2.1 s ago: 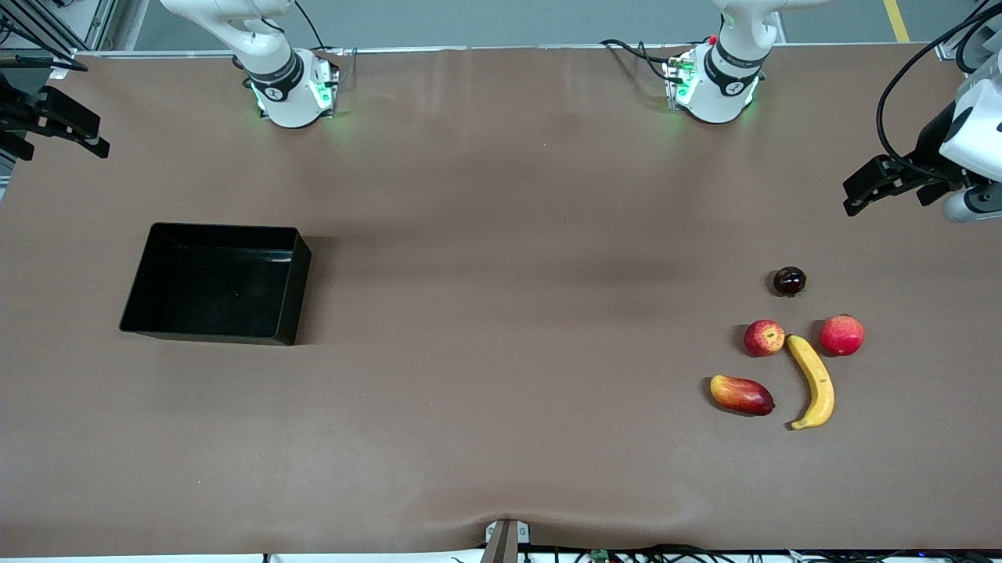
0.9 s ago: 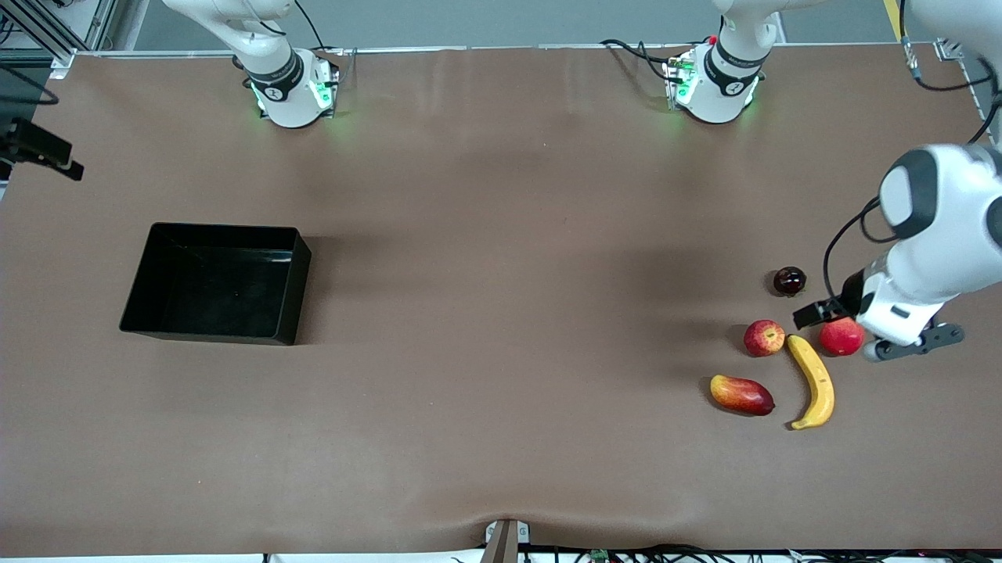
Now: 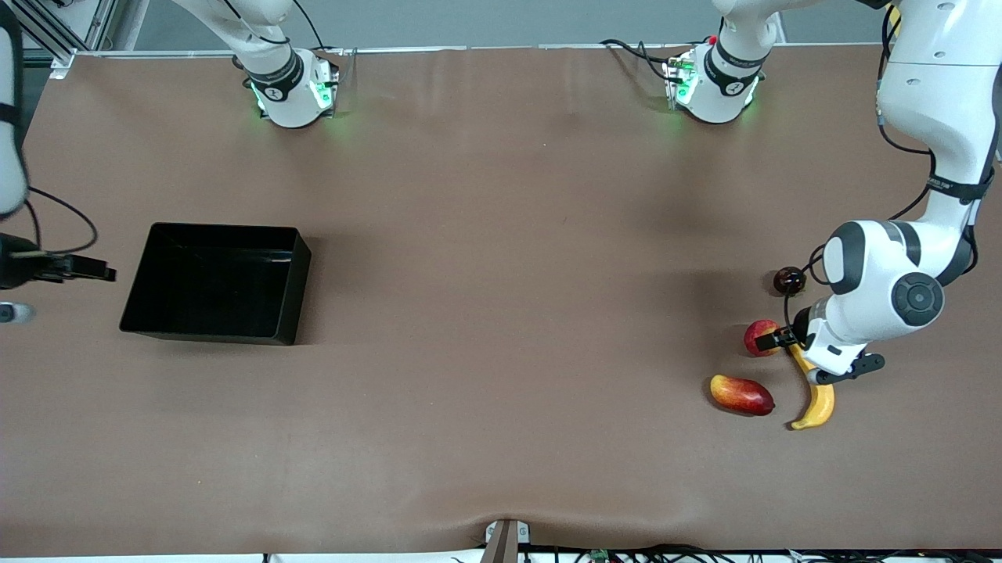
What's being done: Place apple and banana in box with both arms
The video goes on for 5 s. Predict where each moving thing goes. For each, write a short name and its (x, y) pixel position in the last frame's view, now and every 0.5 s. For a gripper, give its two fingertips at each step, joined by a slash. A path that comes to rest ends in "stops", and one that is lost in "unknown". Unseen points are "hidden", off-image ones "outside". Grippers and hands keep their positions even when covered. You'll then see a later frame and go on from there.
black box: (216, 283) (216, 283) (216, 281) (221, 274) (226, 267) (281, 265) (369, 268) (459, 273) (526, 280) (548, 281) (551, 281)
red-yellow apple: (764, 338) (764, 338) (770, 339) (791, 332) (813, 314) (788, 303) (744, 293) (676, 285) (626, 277) hidden hidden
robot's left gripper: (761, 345)/(800, 332) (746, 342)/(784, 332) (749, 341)/(779, 333) (768, 333)/(803, 325) (796, 314)/(835, 305) (789, 303)/(830, 295) (736, 290)/(777, 285) (642, 282)/(680, 276) (607, 275)/(644, 266) (563, 270)/(595, 261) (565, 269)/(594, 260)
robot's right gripper: (60, 276)/(108, 275) (96, 280)/(137, 278) (138, 274)/(156, 274) (142, 271)/(144, 271) (142, 269)/(144, 269) (169, 267)/(172, 267) (280, 271)/(282, 271) (390, 268)/(392, 268) (460, 269)/(463, 269) (471, 276)/(480, 276) (402, 294)/(443, 297)

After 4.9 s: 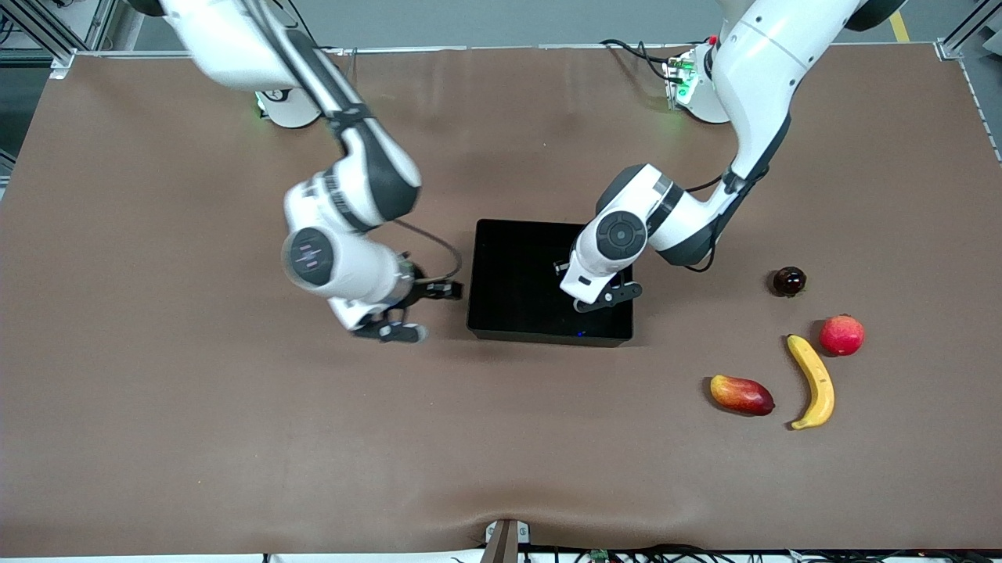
yellow banana: (814, 383) (814, 383) (814, 383) (814, 383) (814, 383) (814, 383) (817, 380) (839, 374) (731, 335) (622, 296) (574, 286)
robot's left gripper: (565, 270)/(595, 261) (563, 279)/(602, 267) (676, 310)/(721, 292) (781, 355)/(822, 339) (792, 377)/(833, 363) (798, 378)/(839, 365) (809, 374)/(828, 368) (831, 366)/(849, 361) (748, 310)/(767, 306) (617, 287)/(634, 282) (566, 276)/(582, 269)
robot's right gripper: (417, 293)/(454, 295) (299, 304)/(347, 308) (150, 263)/(200, 275) (67, 200)/(127, 210) (38, 151)/(104, 159) (41, 159)/(108, 162) (32, 161)/(100, 162) stops

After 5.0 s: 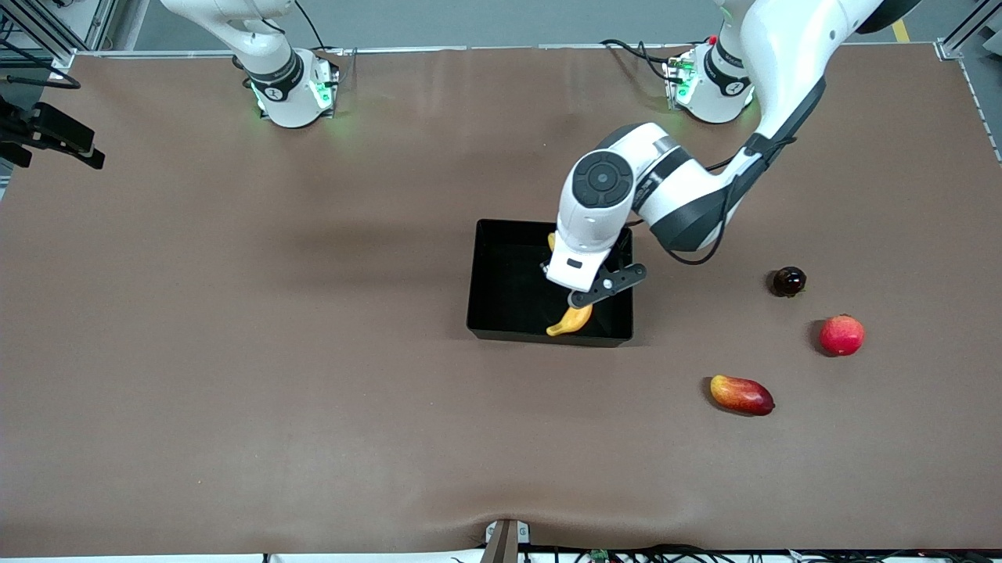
yellow banana: (573, 286) (541, 283) (534, 282) stops
robot's left gripper: (566, 276)/(581, 269) (534, 272)/(549, 266) (530, 269)/(544, 263) (523, 278)/(543, 269) (585, 318)/(630, 298) (723, 302)/(784, 288) (823, 252)/(891, 239) (819, 229)/(888, 217) (831, 188)/(899, 181) (825, 178)/(892, 172) (816, 171)/(884, 166)

